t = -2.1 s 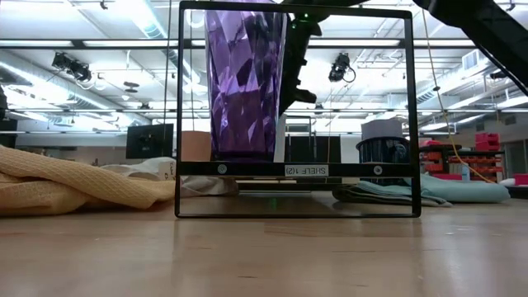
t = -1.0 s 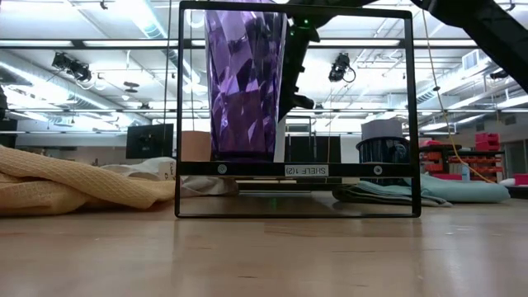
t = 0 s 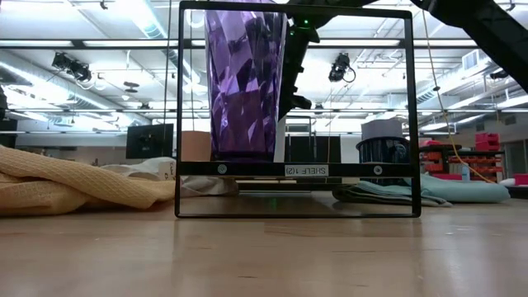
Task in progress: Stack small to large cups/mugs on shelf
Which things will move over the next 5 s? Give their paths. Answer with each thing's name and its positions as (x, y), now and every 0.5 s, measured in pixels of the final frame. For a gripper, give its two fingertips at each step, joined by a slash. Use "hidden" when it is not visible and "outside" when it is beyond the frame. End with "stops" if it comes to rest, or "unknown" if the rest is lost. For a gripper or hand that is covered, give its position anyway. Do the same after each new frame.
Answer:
robot's right gripper: (264, 128)/(267, 129) (262, 127)/(266, 129) (261, 127)/(265, 128) (260, 126)/(268, 130) (259, 106)/(269, 111) (295, 45)/(302, 50) (340, 42)/(349, 50) (360, 65)/(369, 73) (374, 69)/(381, 77) (387, 92)/(393, 96) (387, 104)/(390, 108)

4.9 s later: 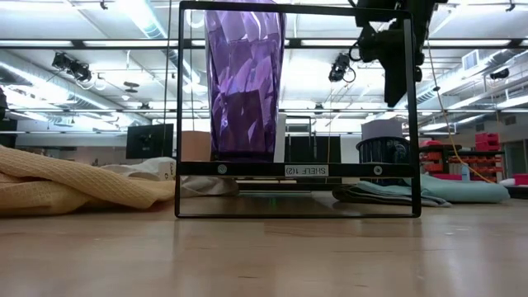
lavender plastic cup: (382, 151) (382, 151) (382, 151) (380, 148) (378, 119) (395, 92) (429, 95) (465, 122) (485, 141) (485, 139) (495, 137)
robot's right gripper: (387, 102)/(390, 106) (388, 102)/(388, 109) (387, 121)/(387, 126) (377, 131)/(377, 132) (373, 98)/(373, 98) (395, 59)/(395, 59) (445, 64)/(445, 64) (492, 92)/(492, 92) (492, 81)/(483, 93) (503, 72)/(493, 85) outside/(516, 70)

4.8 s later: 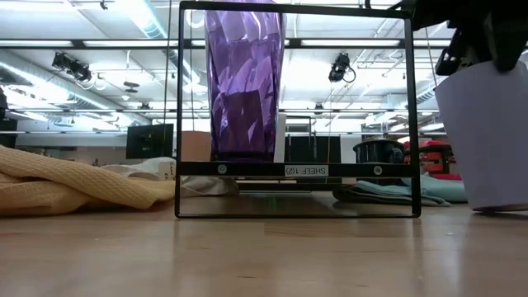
lavender plastic cup: (491, 137) (501, 138) (508, 139) stops
dark blue enamel mug: (380, 163) (380, 163) (380, 163) (380, 163) (380, 163) (379, 162) (379, 162) (374, 152) (351, 117) (325, 118) (317, 126)
robot's right gripper: (507, 69)/(497, 82) outside (436, 46)/(430, 55) (367, 102)/(369, 106) (363, 136)/(367, 138) (367, 137)/(372, 139) (364, 151)/(369, 151) (366, 141)/(367, 141) (350, 92)/(349, 92) (330, 104)/(329, 104) (315, 114)/(314, 114)

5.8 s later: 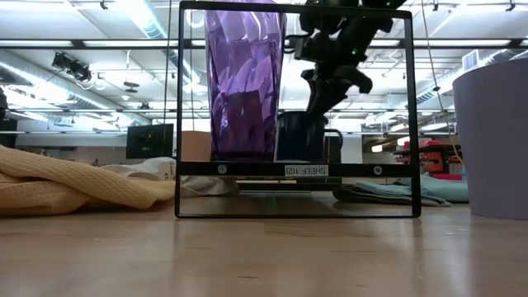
dark blue enamel mug: (304, 139) (304, 143) (304, 148) stops
robot's left gripper: outside outside outside outside outside outside outside (210, 56)/(215, 54) (195, 103)/(201, 102) (184, 134)/(193, 132) (195, 129)/(204, 127)
robot's right gripper: (309, 120)/(308, 119) (307, 125)/(307, 125) (310, 127)/(306, 125) (305, 116)/(300, 114) (327, 108)/(321, 107) (375, 56)/(368, 61) (386, 49)/(377, 55) (386, 44)/(377, 50) (385, 38)/(377, 44) stops

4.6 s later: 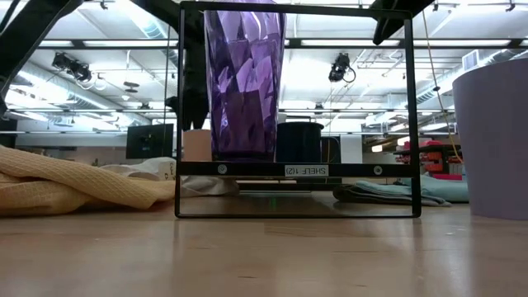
peach plastic cup: (199, 156) (202, 157) (202, 157) (202, 157) (202, 157) (202, 157) (201, 155) (197, 144) (211, 84) (261, 25) (314, 15)
robot's left gripper: (187, 134)/(196, 133) (196, 128)/(205, 126) (200, 130)/(209, 128) (200, 130)/(208, 128) (194, 137)/(202, 136) (194, 145)/(202, 144) (196, 145)/(196, 144) (186, 134)/(186, 134) (197, 90)/(197, 90) (232, 11)/(232, 11) outside
robot's right gripper: (385, 38)/(377, 44) (385, 38)/(377, 44) (384, 38)/(376, 44) (379, 34)/(371, 40) (379, 34)/(371, 40) (379, 34)/(371, 40) (377, 36)/(369, 42) (374, 40)/(368, 46) (371, 43)/(364, 48) (363, 69)/(361, 70) (371, 83)/(371, 83)

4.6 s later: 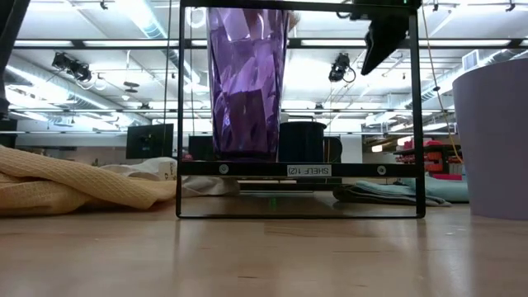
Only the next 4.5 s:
peach plastic cup: (272, 15) (324, 15) (334, 35) (319, 61) (313, 87) (311, 101) (308, 109) (306, 110) stops
robot's left gripper: (243, 2)/(243, 2) outside (307, 40)/(307, 40) (287, 50)/(287, 50) (287, 77)/(287, 77) (289, 88)/(289, 88) (285, 94)/(285, 94) stops
robot's right gripper: (365, 73)/(363, 74) (372, 84)/(371, 84) (378, 88)/(378, 88) (374, 87)/(375, 87) stops

